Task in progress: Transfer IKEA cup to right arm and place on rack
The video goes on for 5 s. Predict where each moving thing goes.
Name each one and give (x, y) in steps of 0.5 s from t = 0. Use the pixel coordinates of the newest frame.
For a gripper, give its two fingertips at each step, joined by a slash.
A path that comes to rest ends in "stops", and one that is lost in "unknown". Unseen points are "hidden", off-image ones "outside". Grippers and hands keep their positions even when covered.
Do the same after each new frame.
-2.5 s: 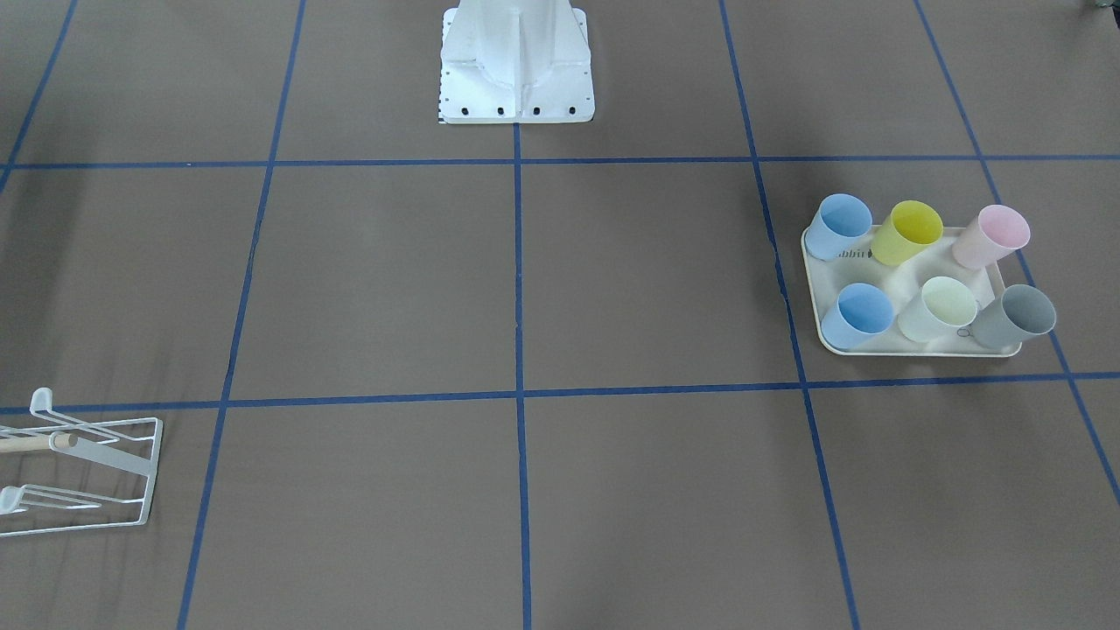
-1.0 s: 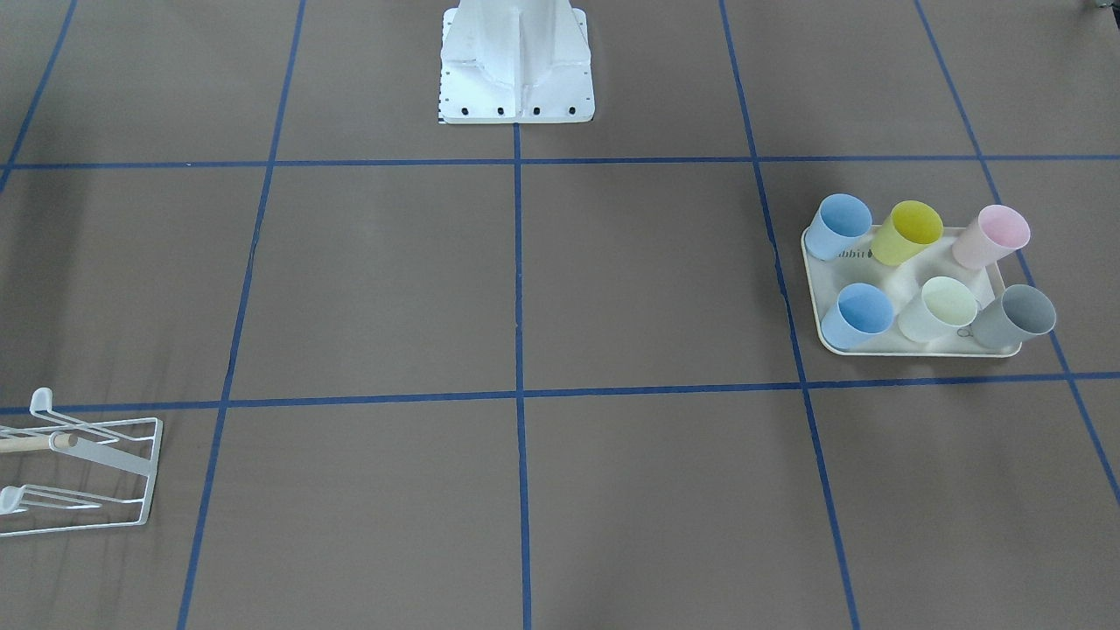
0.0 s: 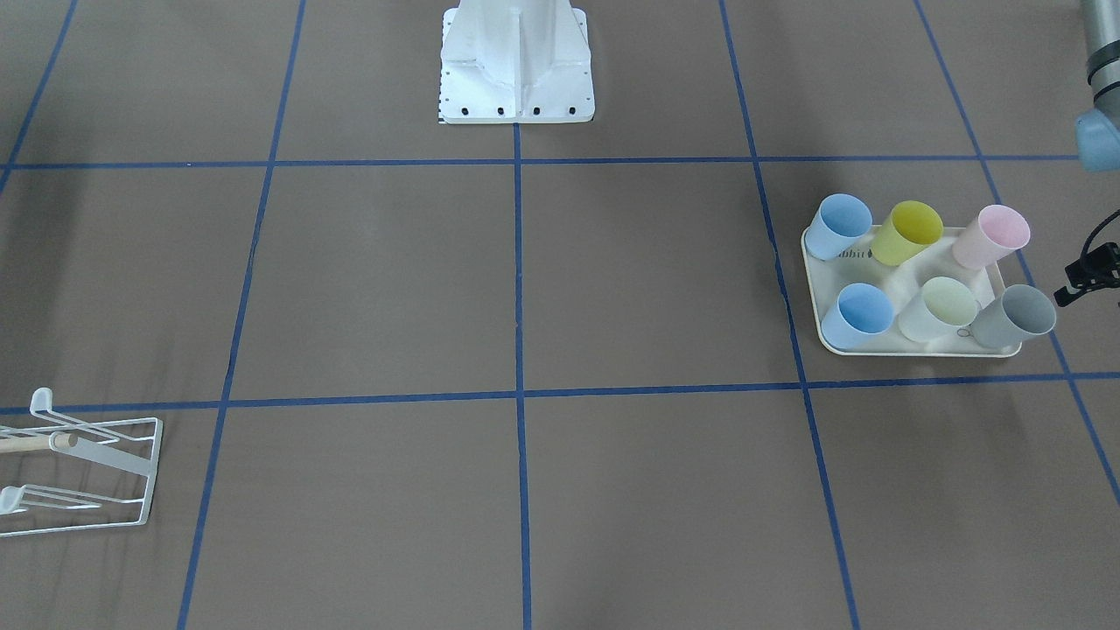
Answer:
grey cup: (1013, 317) (1013, 317) (1013, 317) hidden hidden hidden (1048, 392) (939, 372) (818, 334) (740, 295) (708, 256)
robot's left gripper: outside/(1060, 300) (1086, 317)/(1029, 305) (1058, 319)/(1019, 309) (1047, 315)/(1046, 315) outside outside (1114, 375)/(1112, 375) (956, 358)/(956, 358) (830, 334)/(830, 334) (719, 284)/(719, 283) (700, 237)/(702, 237)
robot's right gripper: outside outside outside outside outside outside (29, 323)/outside (231, 317)/(176, 332) (423, 251)/(385, 280) (516, 176)/(486, 221) (540, 130)/(519, 189)

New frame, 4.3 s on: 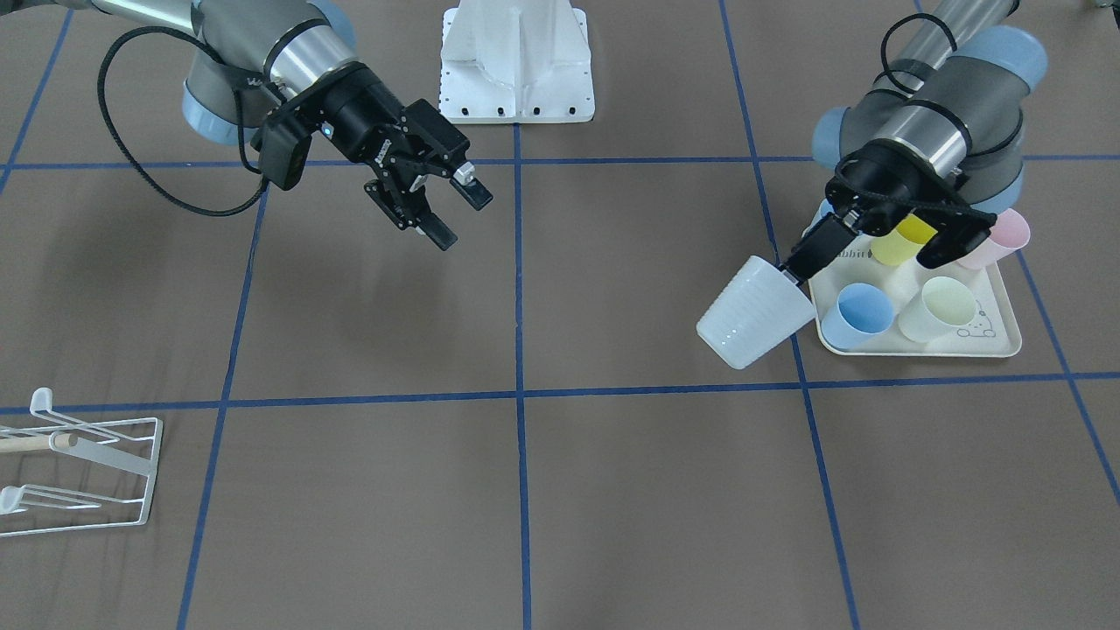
grey cup: (756, 313) (724, 275) (692, 236) (659, 199) (616, 191) (592, 184) (581, 179) (569, 174) (569, 176) (567, 177) (533, 196)
robot's left gripper: (763, 309)/(764, 308) (708, 258)/(709, 257) (685, 220)/(687, 220) (648, 203)/(649, 202) (602, 194)/(603, 193) (589, 190)/(590, 189) (572, 183)/(573, 182) (567, 179)/(568, 179) (567, 180)/(568, 179) (561, 180)/(576, 170) (567, 183)/(599, 156)
robot's right gripper: (483, 209)/(450, 247) (529, 146)/(505, 199) (559, 117)/(539, 179) (577, 116)/(557, 181) (579, 132)/(559, 194) (578, 154)/(556, 210) (577, 159)/(555, 214) (577, 164)/(555, 218) (578, 168)/(558, 217) (577, 176)/(560, 217) (544, 192)/(531, 236)

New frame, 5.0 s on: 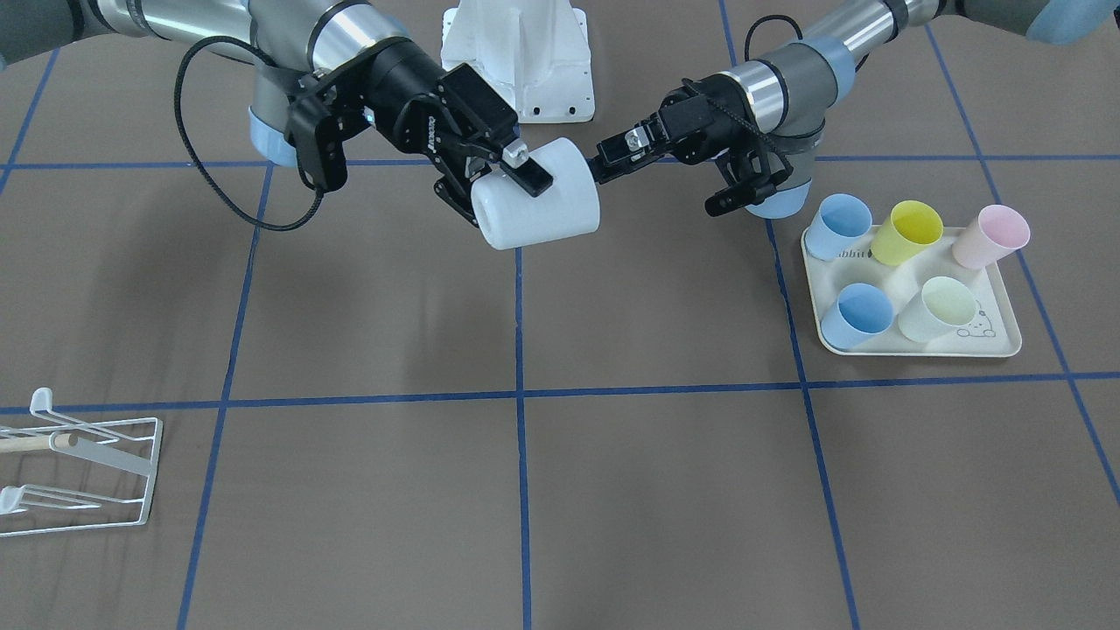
grey cup: (535, 194) (336, 301) (136, 407) hidden hidden hidden hidden hidden hidden hidden hidden
robot's left gripper: (567, 183)/(599, 156) (571, 192)/(598, 156) (599, 225)/(609, 177) (705, 242)/(706, 192) (804, 238)/(805, 187) (809, 238)/(810, 187) (810, 240)/(811, 189) (811, 240)/(812, 189) (811, 242)/(812, 194) stops
robot's right gripper: (546, 191)/(532, 235) (367, 309)/(361, 343) (145, 428)/(127, 442) outside outside outside outside outside stops

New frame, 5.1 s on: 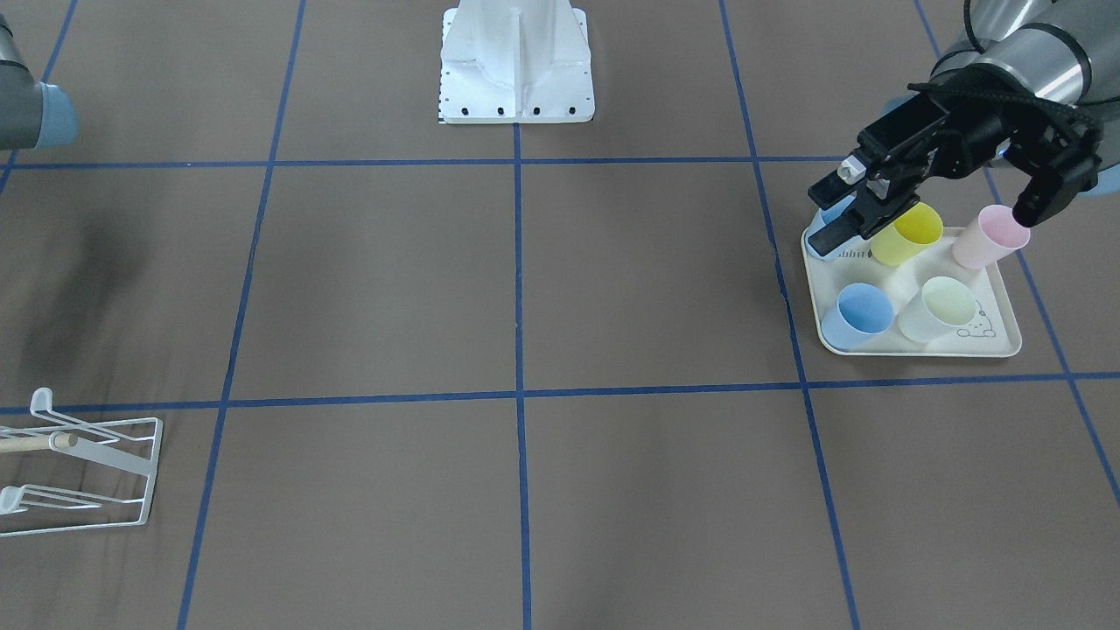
robot's left gripper: (813, 248)/(814, 203) (814, 247)/(813, 201) (814, 249)/(814, 203) (813, 249)/(813, 203) (814, 248)/(813, 201) (870, 256)/(858, 207) (1004, 275)/(971, 233) (1048, 282)/(993, 253) (1061, 275)/(993, 255) (1097, 280)/(1018, 268) (1056, 302)/(983, 288)
robot's right gripper: outside outside outside outside outside outside outside (23, 296)/outside (88, 292)/(57, 314) (117, 297)/(84, 319) (135, 302)/(100, 323)

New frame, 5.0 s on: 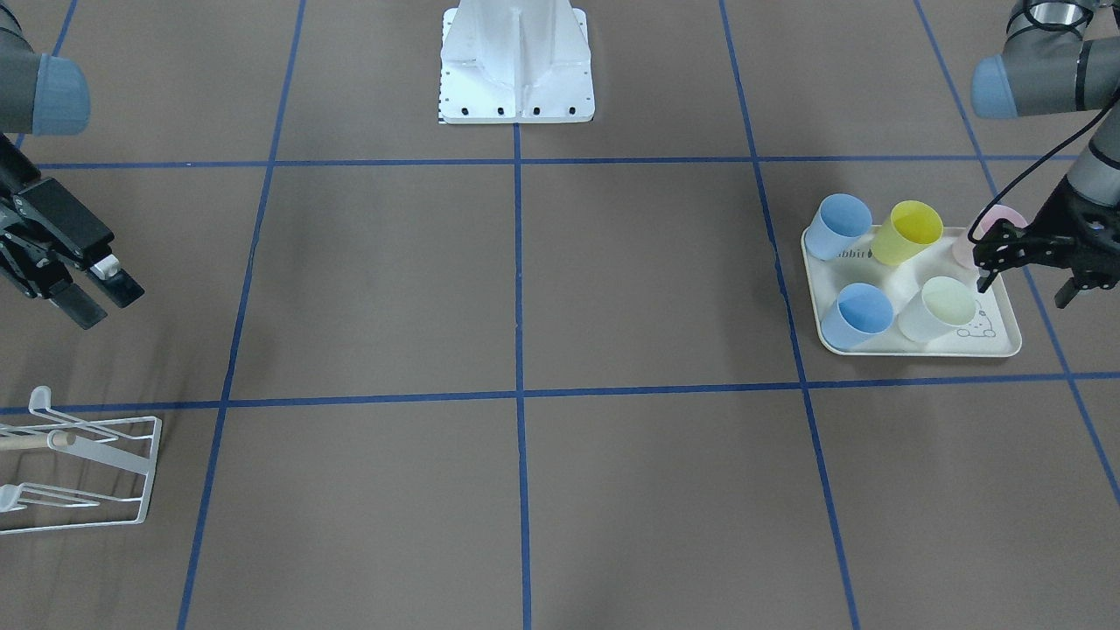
cream-white cup: (938, 310) (938, 310) (935, 307) (929, 302) (945, 305) (986, 317) (1027, 329) (970, 348) (883, 336) (778, 268) (674, 200)
robot's left gripper: (1057, 302)/(984, 288) (1016, 307)/(948, 290) (995, 317)/(937, 301) (971, 318)/(943, 310) (950, 306)/(947, 305) (984, 303)/(981, 302) (1060, 318)/(1057, 318) (1029, 356)/(1027, 356) (893, 340)/(891, 340) (788, 281)/(788, 281) (670, 205)/(671, 204)
robot's right gripper: (134, 302)/(99, 323) (138, 303)/(103, 323) (143, 305)/(107, 326) (145, 304)/(109, 325) (146, 303)/(109, 325) (146, 300)/(110, 322) (154, 300)/(117, 322) (226, 300)/(186, 325) (364, 273)/(328, 304) (416, 228)/(395, 269) (423, 184)/(421, 238)

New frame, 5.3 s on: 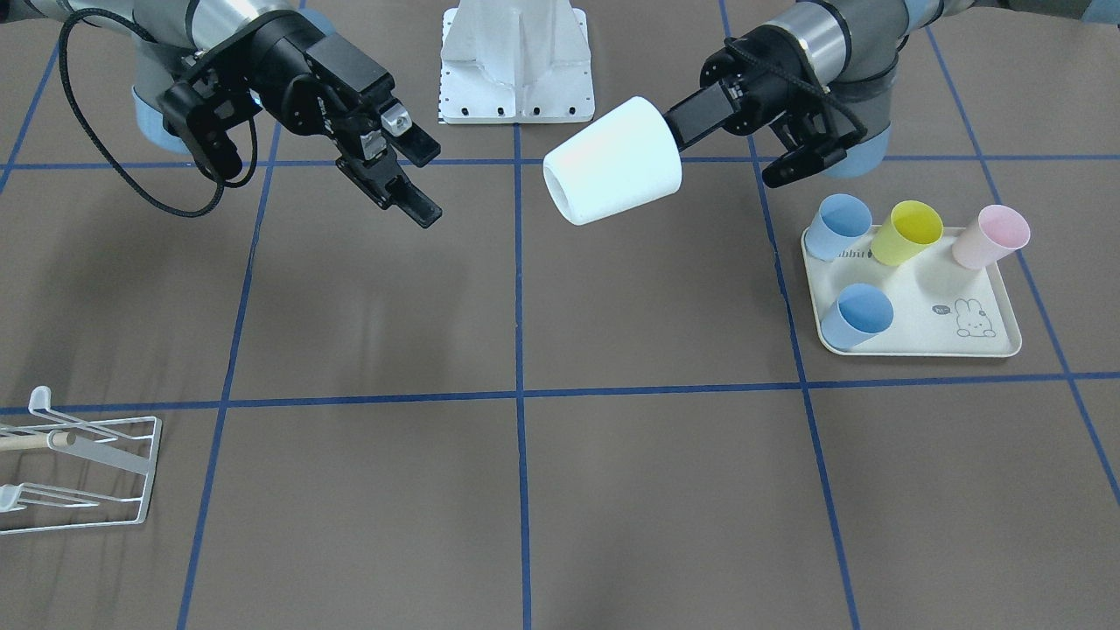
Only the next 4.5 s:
cream-white cup: (614, 161) (571, 168) (533, 172) (515, 167) (497, 161) (488, 160) (485, 160) (481, 161) (484, 157) (487, 152)
robot's left gripper: (610, 175)/(611, 174) (573, 180)/(575, 179) (530, 183)/(530, 182) (515, 180)/(516, 179) (494, 169)/(495, 168) (490, 171)/(490, 170) stops
robot's right gripper: (433, 160)/(434, 219) (451, 139)/(453, 200) (460, 146)/(460, 204) (463, 147)/(464, 205) (465, 149)/(465, 206) (469, 149)/(468, 205) (467, 150)/(467, 206) (465, 157)/(466, 210) (474, 164)/(474, 211) (477, 167)/(477, 208)

